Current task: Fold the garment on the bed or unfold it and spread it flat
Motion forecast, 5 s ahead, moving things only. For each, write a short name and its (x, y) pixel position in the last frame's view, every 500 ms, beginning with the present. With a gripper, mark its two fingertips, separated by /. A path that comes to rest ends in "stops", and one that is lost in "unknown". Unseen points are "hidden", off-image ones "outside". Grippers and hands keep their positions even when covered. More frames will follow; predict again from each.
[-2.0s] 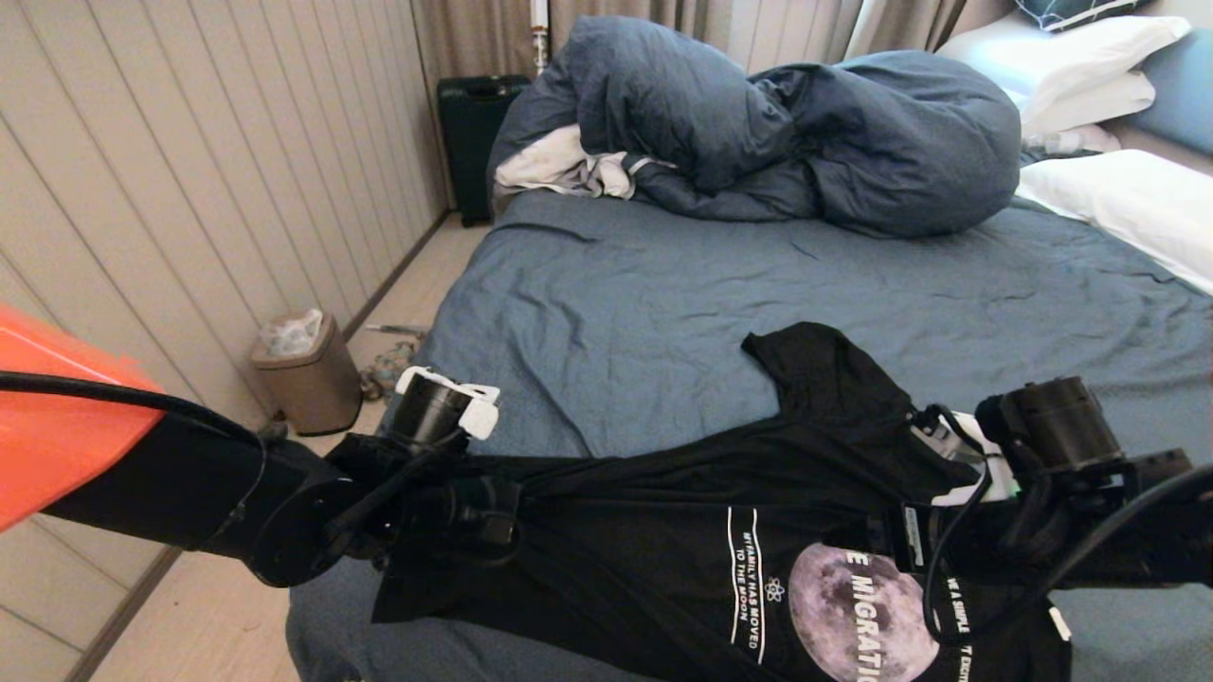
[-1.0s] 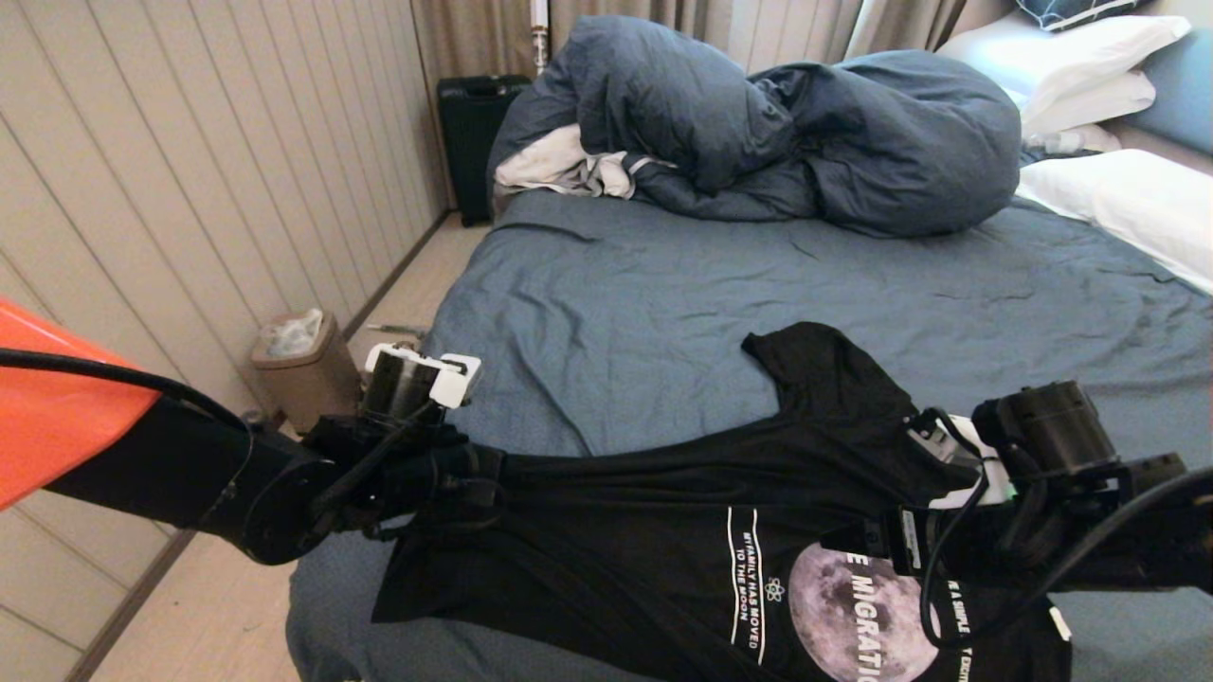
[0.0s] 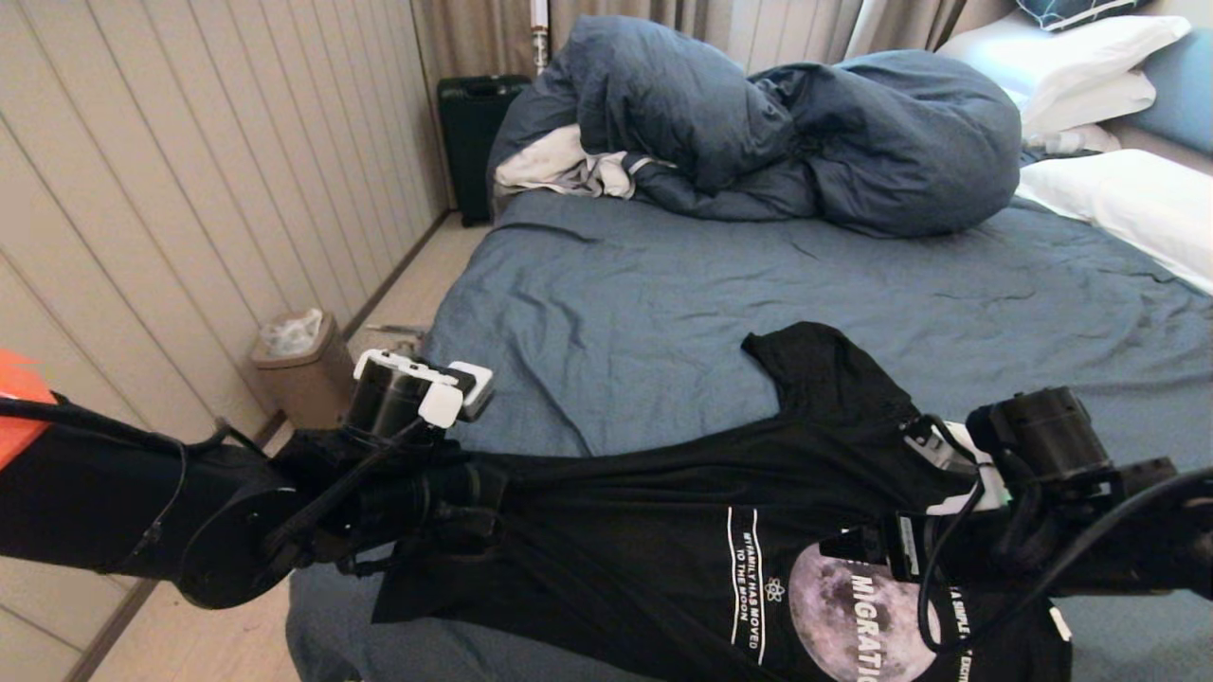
black T-shirt with moon print: (751, 544) (751, 544) (751, 544) (751, 544) (749, 542) (745, 538) (729, 529) (717, 525) stops
robot's left gripper: (478, 468)/(515, 482) (470, 471)/(533, 497) (461, 477)/(533, 506) (449, 461)/(524, 489) (443, 428)/(519, 453) (463, 429)/(505, 443) (481, 369)/(482, 370) (472, 353)/(474, 354) (461, 361)/(482, 369) (429, 329)/(481, 346) (398, 322)/(463, 346)
robot's right gripper: (825, 557)/(914, 564) (826, 558)/(914, 565) (837, 552)/(895, 556) (863, 552)/(866, 552) (863, 554)/(865, 554) stops

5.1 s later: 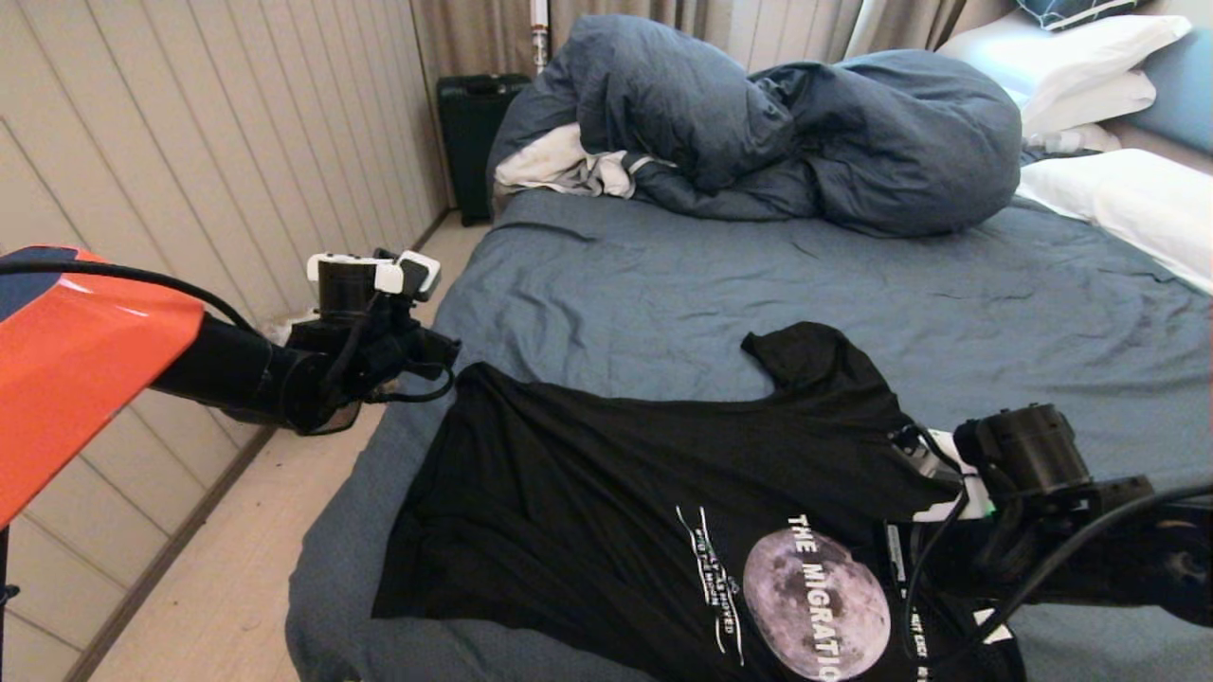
robot's left gripper: (397, 319)/(462, 345) (401, 395)/(471, 428) (405, 456)/(493, 482) (411, 471)/(466, 479) (443, 486)/(445, 486) (432, 492)/(486, 495) (433, 501)/(497, 506) (455, 495)/(457, 495) (431, 537)/(434, 537) (427, 556)/(430, 556) (440, 542)/(443, 542)
robot's right gripper: (859, 562)/(862, 562) (859, 562)/(862, 562) (860, 561)/(863, 561) (866, 554)/(869, 554) (864, 551)/(867, 551) (860, 557)/(862, 557) (859, 558)/(862, 558) (859, 559)/(862, 559) (861, 555)/(864, 556) (861, 555)/(864, 555) (837, 536)/(839, 536)

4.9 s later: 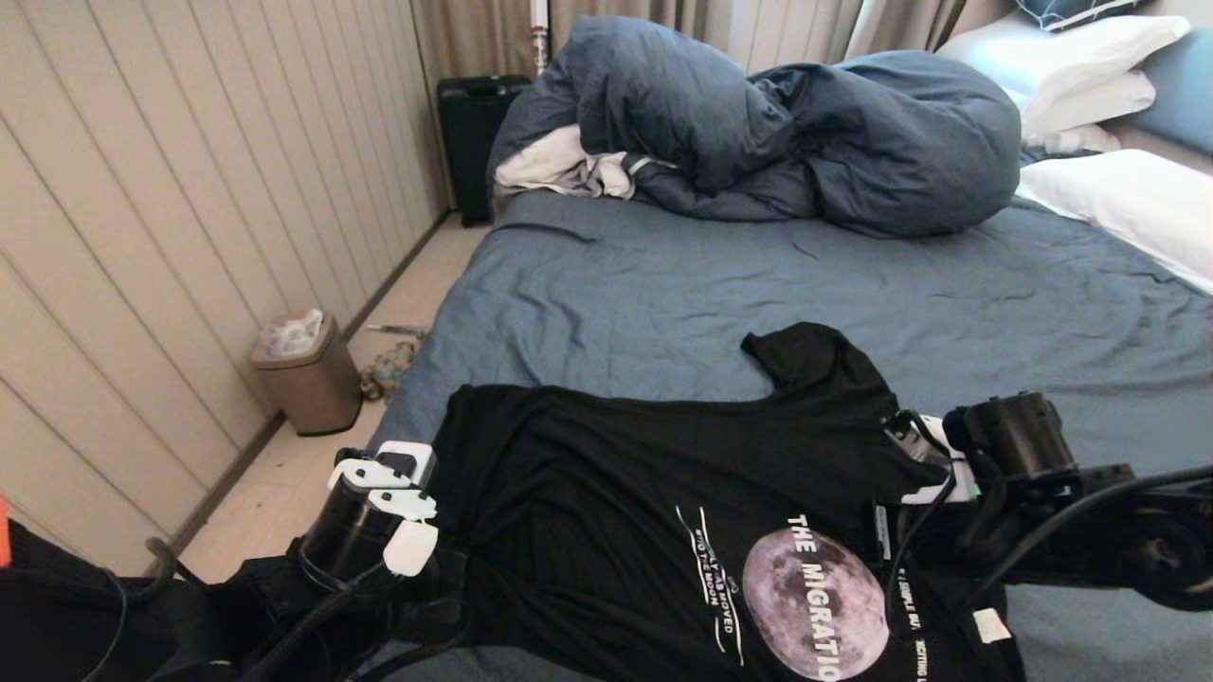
robot's left gripper: (441, 543)/(444, 543) (443, 533)/(447, 533) (398, 491)/(461, 493) (384, 477)/(470, 481) (419, 390)/(502, 394) (372, 415)/(450, 404) (392, 409)/(403, 406) (400, 392)/(424, 386) (412, 381)/(461, 373) (435, 396)/(494, 392) (446, 400)/(509, 398)
robot's right gripper: (847, 542)/(849, 542) (747, 471)/(750, 472) (670, 460)/(673, 460) (667, 462)/(669, 462) (773, 380)/(775, 380) (874, 376)/(877, 377) (870, 374)/(873, 374) (881, 382)/(899, 388) (866, 388)/(922, 405) (864, 397)/(933, 419) (858, 395)/(932, 418)

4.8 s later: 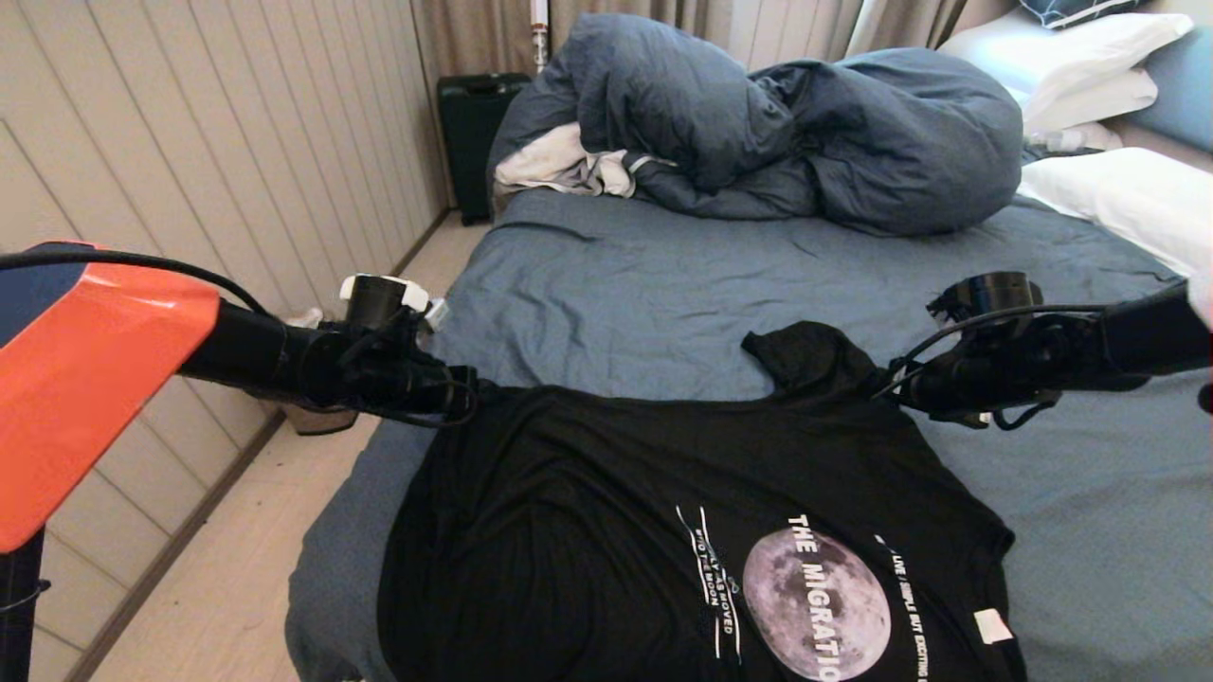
black T-shirt with moon print: (701, 544) (701, 543) (701, 542) (700, 539) (695, 525) (693, 509) (686, 505) (674, 510) (663, 516) stops
robot's left gripper: (446, 400)/(508, 397) (446, 402)/(509, 400) (463, 402)/(490, 401) (475, 377)/(476, 377) (458, 319)/(460, 318) (451, 287)/(452, 286) (433, 254)/(434, 254) (433, 271)/(435, 271) (437, 296)/(441, 297) (418, 306)/(459, 307) (420, 315)/(455, 316)
robot's right gripper: (863, 395)/(935, 419) (858, 400)/(928, 422) (878, 411)/(880, 412) (878, 384)/(881, 384) (892, 328)/(895, 328) (888, 291)/(890, 291) (905, 249)/(907, 249) (890, 266)/(893, 266) (877, 291)/(883, 292) (858, 292)/(907, 292) (851, 282)/(918, 283)

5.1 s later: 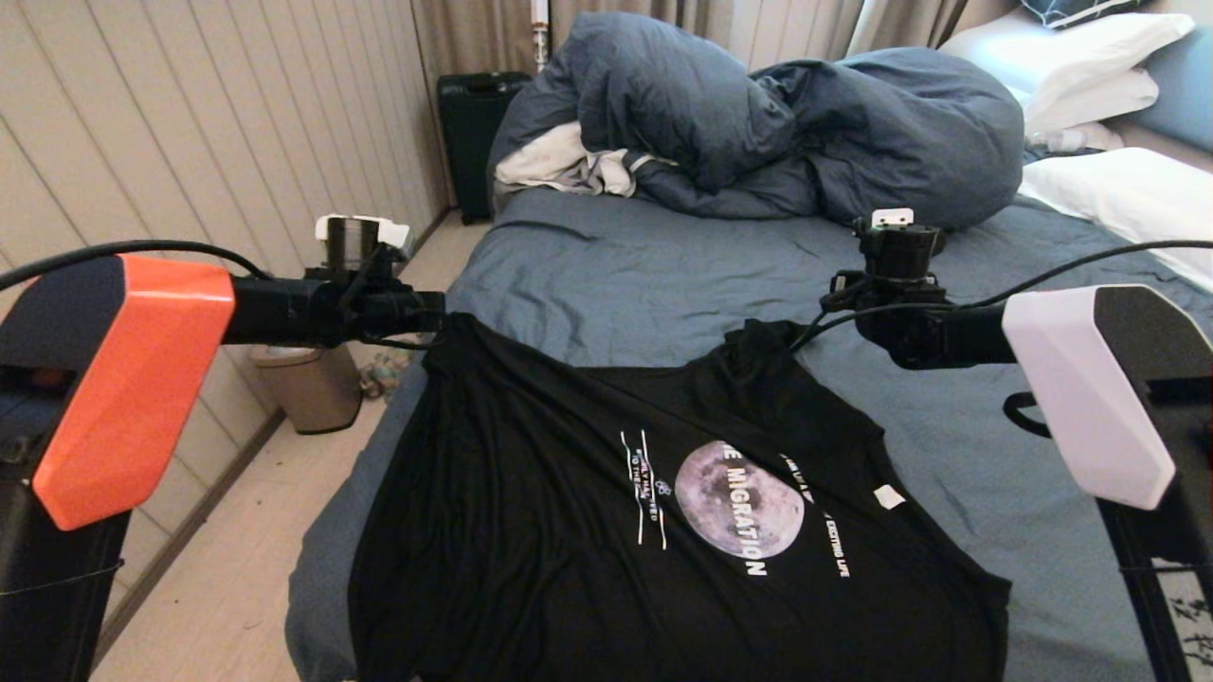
robot's left gripper: (426, 310)/(438, 311) (393, 347)/(395, 347) (367, 408)/(369, 407) (370, 422)/(372, 421) (373, 431)/(375, 430) (375, 434)/(376, 433) (375, 435)/(376, 434) (375, 431)/(376, 430) stops
robot's right gripper: (849, 278)/(920, 280) (837, 308)/(883, 317) (823, 328)/(825, 328) (808, 355)/(817, 355) (779, 369)/(829, 371) (794, 383)/(797, 383) (815, 358)/(818, 358) (877, 327)/(880, 327) (898, 316)/(900, 316) (888, 322)/(910, 321) (860, 301)/(920, 306)

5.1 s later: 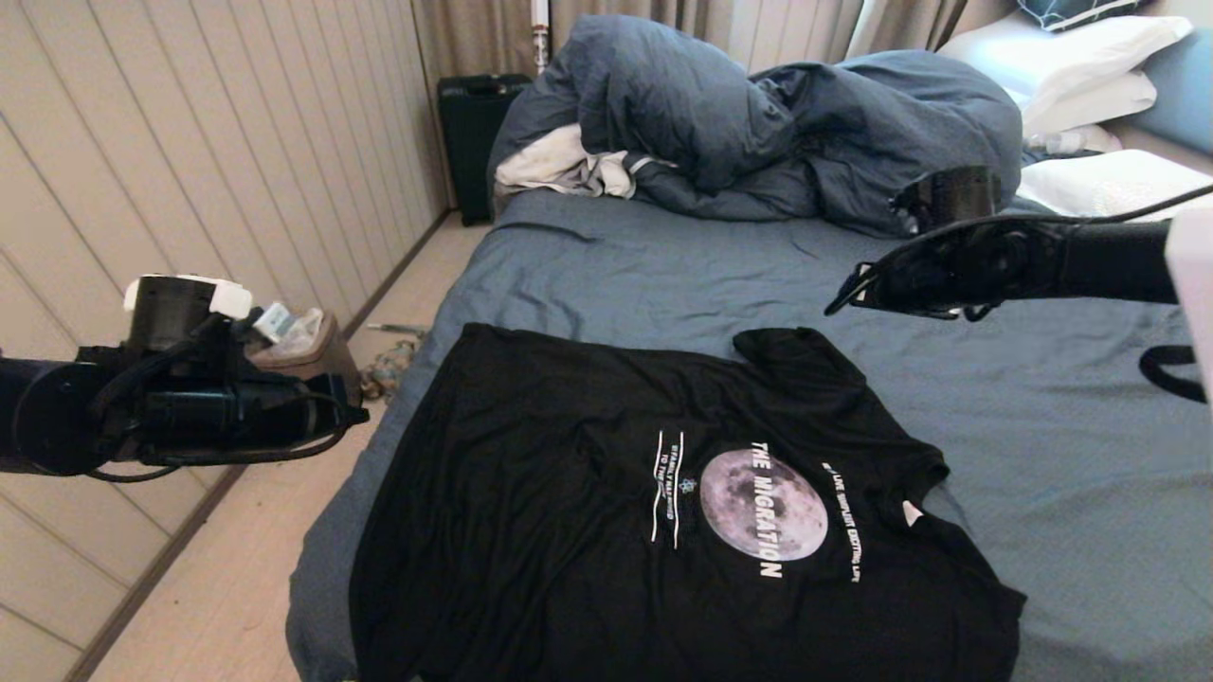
robot's left gripper: (363, 419)/(365, 419) (333, 443)/(335, 442) (186, 510)/(188, 510) outside outside outside outside stops
robot's right gripper: (846, 296)/(911, 305) (868, 366)/(923, 377) (1010, 417)/(1014, 418) (1201, 680)/(1204, 680) outside outside outside outside outside outside outside

